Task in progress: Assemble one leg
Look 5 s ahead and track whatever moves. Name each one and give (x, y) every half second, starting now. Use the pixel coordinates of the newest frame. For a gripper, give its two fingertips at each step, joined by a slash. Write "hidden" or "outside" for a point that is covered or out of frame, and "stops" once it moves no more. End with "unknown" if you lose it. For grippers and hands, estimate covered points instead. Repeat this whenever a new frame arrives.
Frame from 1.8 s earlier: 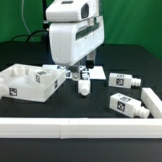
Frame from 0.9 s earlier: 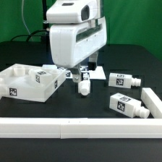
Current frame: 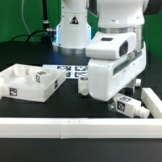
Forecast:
white table leg: (128, 106) (128, 106) (128, 107) (129, 87) (127, 69) (116, 66) (105, 62) (106, 60) (103, 59) (99, 59) (95, 59)
gripper: (116, 108)/(128, 96) (115, 111)/(125, 102) (117, 108)/(123, 103) (119, 72)/(125, 69) (118, 72)/(124, 68) (103, 63)/(105, 60) (97, 63)/(98, 60) (100, 62)/(98, 58) (99, 65)/(95, 60) (103, 65)/(98, 61) (97, 63)/(89, 60)

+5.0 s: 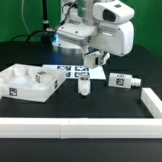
white table leg: (95, 59) (91, 64) (91, 67) (89, 67) (95, 69) (102, 72) (96, 74) (96, 77) (97, 79) stops
white table leg: (84, 85) (84, 85) (84, 85) (84, 85) (84, 85) (83, 85) (82, 85) (81, 85) stops
gripper: (97, 63)/(89, 60) (93, 65)/(85, 62) (97, 73)/(88, 71) (91, 69)/(81, 68) (101, 73)/(91, 71) (106, 77)/(96, 75) (100, 80)/(91, 78) (99, 82)/(89, 80) (101, 83)/(90, 80) (105, 84)/(85, 79) (94, 70)/(74, 64)

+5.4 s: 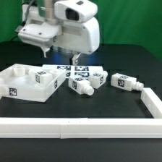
gripper: (71, 65)/(50, 59) (70, 71)/(49, 65) (62, 80)/(40, 75) (45, 68)/(27, 62) (45, 69)/(27, 63) (41, 66)/(34, 56) (37, 65)/(31, 54) (22, 63)/(22, 53) (22, 66)/(24, 56) (22, 67)/(27, 59) (27, 72)/(32, 63)

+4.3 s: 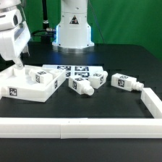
white table leg: (41, 77) (43, 77) (45, 77) (46, 77) (47, 76) (41, 69) (49, 64) (62, 60) (68, 70) (81, 74) (95, 79)
white square tabletop: (28, 82) (29, 83) (31, 83) (31, 83) (34, 82) (26, 76) (34, 71) (46, 67) (49, 73) (61, 78) (76, 84)
gripper: (21, 67)/(25, 59) (24, 69)/(30, 61) (29, 72)/(34, 63) (32, 73)/(35, 67) (33, 70)/(33, 69) (28, 64)/(29, 63) (23, 50)/(24, 49) (44, 52)/(44, 51) (46, 56)/(46, 55) (54, 60)/(54, 59) (67, 65)/(68, 64)

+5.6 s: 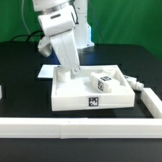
white table leg: hidden hidden hidden (80, 85) (80, 84) (76, 82) stops
white table leg: (105, 83) (113, 88) (125, 89) (129, 92) (115, 92) (113, 95) (120, 99) (122, 100) (123, 101) (124, 102) (124, 102)
white square tabletop: (92, 88) (100, 92) (114, 95) (122, 99) (116, 100) (108, 103) (117, 107) (119, 108) stops
gripper: (76, 73)/(76, 72) (79, 76)/(79, 75) (94, 75)/(93, 74) (104, 84)/(103, 83) (96, 87)/(96, 86) (93, 85)/(93, 84) (99, 90)/(99, 89) (99, 91)/(99, 90) (99, 92)/(98, 89) (100, 96)/(97, 86) (100, 96)/(97, 86)

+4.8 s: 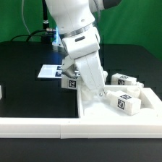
white table leg: (124, 102) (124, 102) (124, 102) (124, 102) (124, 102) (124, 102) (124, 102) (124, 102) (124, 101) (107, 78) (94, 58)
gripper: (100, 96)/(97, 86) (99, 94)/(98, 83) (121, 73)/(129, 65) (124, 74)/(133, 65) (133, 82)/(147, 73) (131, 86)/(146, 76) (127, 100)/(143, 89) (119, 112)/(135, 101) (124, 108)/(131, 104) (102, 81)/(110, 78) (86, 56)/(95, 54)

